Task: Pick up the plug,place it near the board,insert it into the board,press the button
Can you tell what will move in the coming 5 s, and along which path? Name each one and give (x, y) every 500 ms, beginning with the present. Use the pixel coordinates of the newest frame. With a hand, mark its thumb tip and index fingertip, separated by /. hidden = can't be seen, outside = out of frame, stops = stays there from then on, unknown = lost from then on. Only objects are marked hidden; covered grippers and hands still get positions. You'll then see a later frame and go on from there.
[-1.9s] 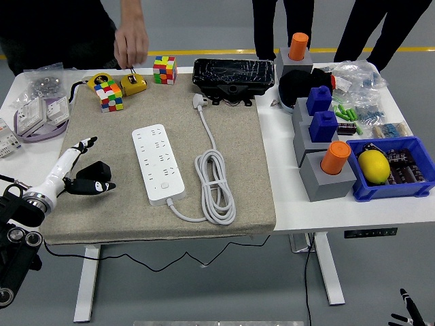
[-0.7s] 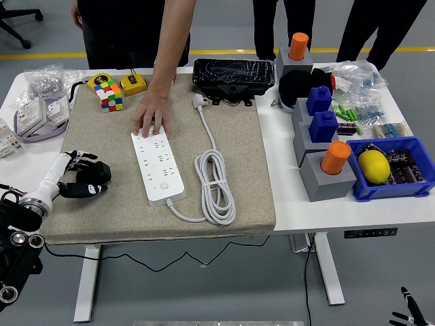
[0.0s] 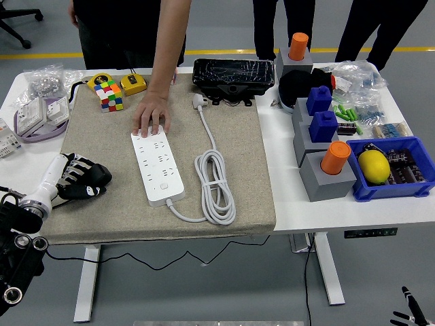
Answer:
black power adapter plug: (95, 177) (95, 176) (95, 173) (102, 164) (119, 154) (130, 155) (133, 156) (131, 158) (130, 158) (132, 156) (135, 159)
left robot hand: (105, 190)/(95, 166) (105, 189)/(94, 166) (106, 186)/(93, 164) (112, 178)/(100, 153) (128, 169)/(119, 142) (137, 169)/(130, 142) (140, 169)/(133, 143) (137, 170)/(136, 145) (137, 167)/(138, 144) (141, 164)/(140, 141) (144, 167)/(144, 144)
human hand on the left: (75, 19)/(77, 27) (76, 19)/(78, 27) (76, 19)/(79, 27) (76, 19)/(79, 27) (76, 19)/(79, 27) (76, 19)/(79, 27) (75, 19)/(78, 27) (69, 22)/(71, 30) (67, 24)/(68, 32) stops

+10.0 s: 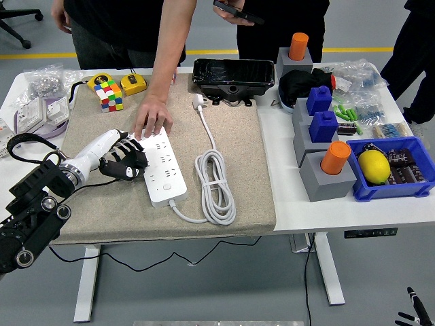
left robot hand: (143, 171)/(143, 149) (143, 172)/(143, 149) (144, 175)/(143, 152) (143, 176)/(144, 149) (152, 162)/(146, 136) (112, 120)/(101, 104) (63, 91)/(49, 87) (111, 156)/(94, 157) (128, 168)/(116, 165) (141, 168)/(126, 164) (149, 165)/(130, 162)
right robot hand: (409, 289)/(399, 314) (409, 289)/(399, 314) (411, 291)/(401, 316) (412, 291)/(401, 316) (411, 290)/(401, 315) (412, 289)/(402, 314) (414, 288)/(404, 312) (416, 287)/(406, 312) stops

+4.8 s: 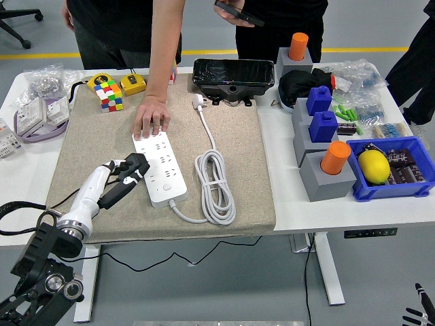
black power adapter plug: (133, 167) (133, 166) (133, 163) (137, 162) stops
left robot hand: (148, 165)/(129, 163) (150, 164)/(131, 162) (154, 161)/(134, 157) (164, 160)/(144, 154) (175, 162)/(157, 154) (185, 154)/(166, 139) (187, 155)/(174, 133) (175, 195)/(186, 175) (171, 205)/(183, 175) (166, 212)/(177, 186) (162, 211)/(173, 188)
human hand on the left: (72, 22)/(74, 31) (71, 23)/(73, 32) (71, 23)/(73, 32) (70, 24)/(73, 32) (70, 24)/(73, 32) (68, 24)/(70, 32) (63, 24)/(65, 32) (54, 24)/(57, 32) (103, 58)/(100, 71) (139, 152)/(156, 165) (139, 152)/(155, 164)

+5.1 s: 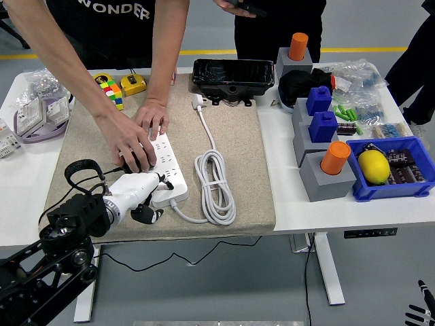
left robot hand: (162, 211)/(173, 188) (160, 207)/(171, 185) (158, 208)/(169, 187) (160, 210)/(170, 188) (159, 193)/(169, 171) (168, 176)/(177, 154) (169, 182)/(178, 162) (162, 191)/(172, 175) (158, 194)/(168, 187) stops
human hand on the left: (139, 152)/(154, 164) (137, 151)/(153, 163) (136, 152)/(151, 165) (84, 95)/(88, 107) outside outside outside outside outside outside outside

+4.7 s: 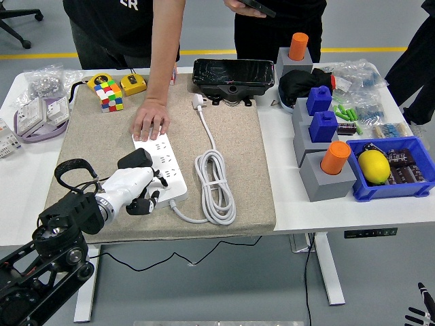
left robot hand: (158, 192)/(167, 185) (158, 193)/(167, 188) (158, 192)/(167, 188) (159, 192)/(168, 187) (160, 188)/(170, 180) (161, 173)/(171, 160) (164, 129)/(169, 105) (171, 155)/(154, 109) (164, 169)/(149, 128) (152, 175)/(145, 140) (147, 176)/(141, 145)

